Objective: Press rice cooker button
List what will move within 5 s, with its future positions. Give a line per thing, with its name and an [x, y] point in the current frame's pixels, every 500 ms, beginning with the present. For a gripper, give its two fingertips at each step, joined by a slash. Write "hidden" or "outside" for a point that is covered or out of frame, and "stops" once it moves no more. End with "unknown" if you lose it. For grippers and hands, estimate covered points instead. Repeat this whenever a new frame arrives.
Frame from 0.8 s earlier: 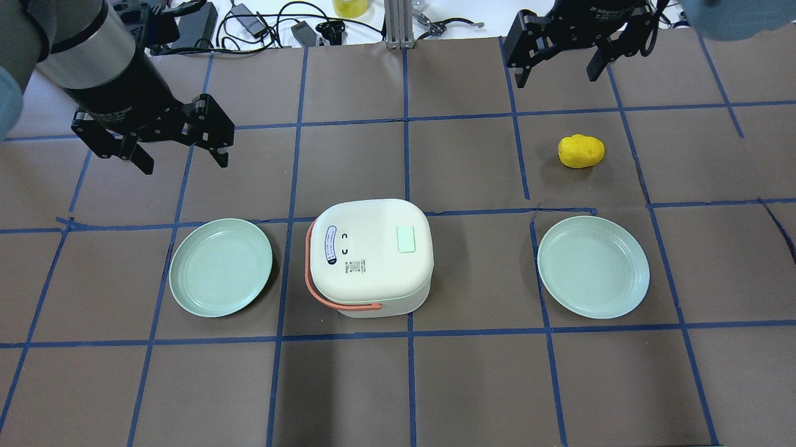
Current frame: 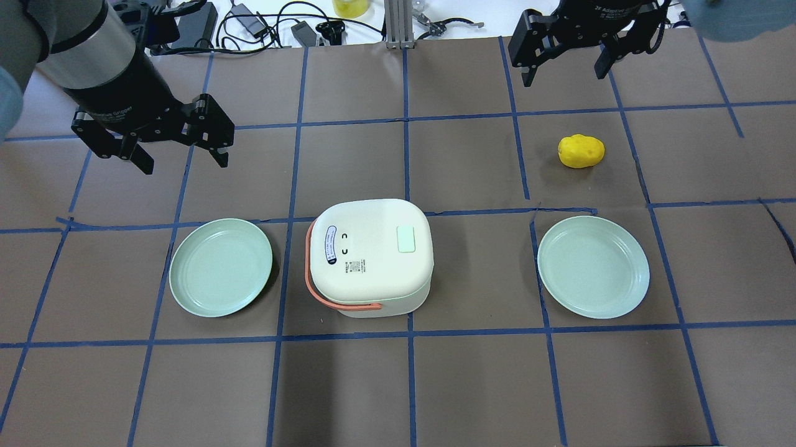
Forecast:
robot's right gripper: [529, 80]/[596, 73] [527, 81]/[594, 74] [526, 81]/[594, 75] [512, 88]/[580, 84] [455, 137]/[518, 139] [422, 197]/[448, 198] [407, 232]/[412, 232] [406, 243]/[407, 243] [409, 243]/[409, 243] stops

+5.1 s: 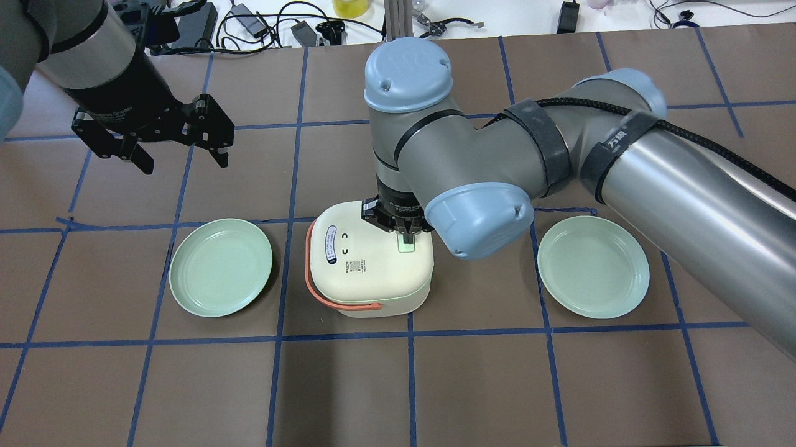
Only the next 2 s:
white rice cooker lid: [371, 250] [372, 250] [368, 248] [341, 240] [314, 232]
robot's right gripper: [410, 237]/[410, 237] [410, 239]/[410, 239] [411, 221]/[417, 221] [431, 173]/[484, 173] [483, 114]/[549, 112]

